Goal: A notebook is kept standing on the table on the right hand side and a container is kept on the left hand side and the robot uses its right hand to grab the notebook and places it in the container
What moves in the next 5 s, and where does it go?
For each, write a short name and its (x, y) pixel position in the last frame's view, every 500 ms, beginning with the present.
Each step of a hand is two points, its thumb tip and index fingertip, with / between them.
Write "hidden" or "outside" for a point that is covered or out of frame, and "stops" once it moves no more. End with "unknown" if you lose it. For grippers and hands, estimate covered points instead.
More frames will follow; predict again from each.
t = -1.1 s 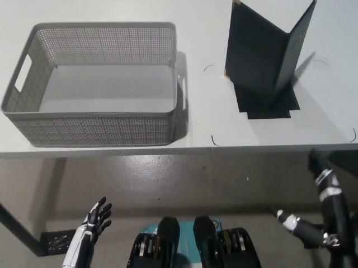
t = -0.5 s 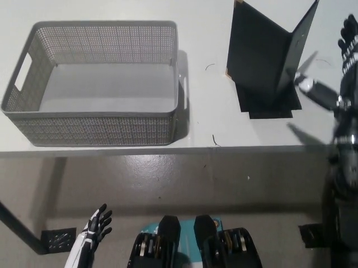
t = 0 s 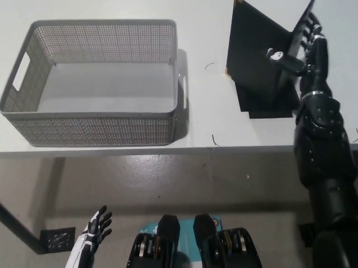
black notebook: (268, 50) (260, 49) (281, 48) (245, 10) (154, 4) (132, 50) (138, 75) (133, 91) stops
left robot hand: (95, 219)/(105, 206) (96, 223)/(106, 209) (97, 223)/(107, 208) (99, 224)/(109, 210) (103, 226)/(112, 211) (110, 226)/(119, 211) (114, 223)/(124, 208) (120, 223)/(130, 208) (121, 223)/(130, 209) (118, 222)/(128, 208) (108, 209)/(119, 198)
right robot hand: (268, 52)/(310, 13) (245, 80)/(280, 59) (266, 61)/(291, 56) (248, 6)/(275, 3) (152, 1)/(182, 0) (137, 48)/(152, 16) (140, 51)/(152, 9) (124, 1)/(158, 0) (183, 29)/(236, 10) (268, 150)/(313, 75) (279, 218)/(313, 163)

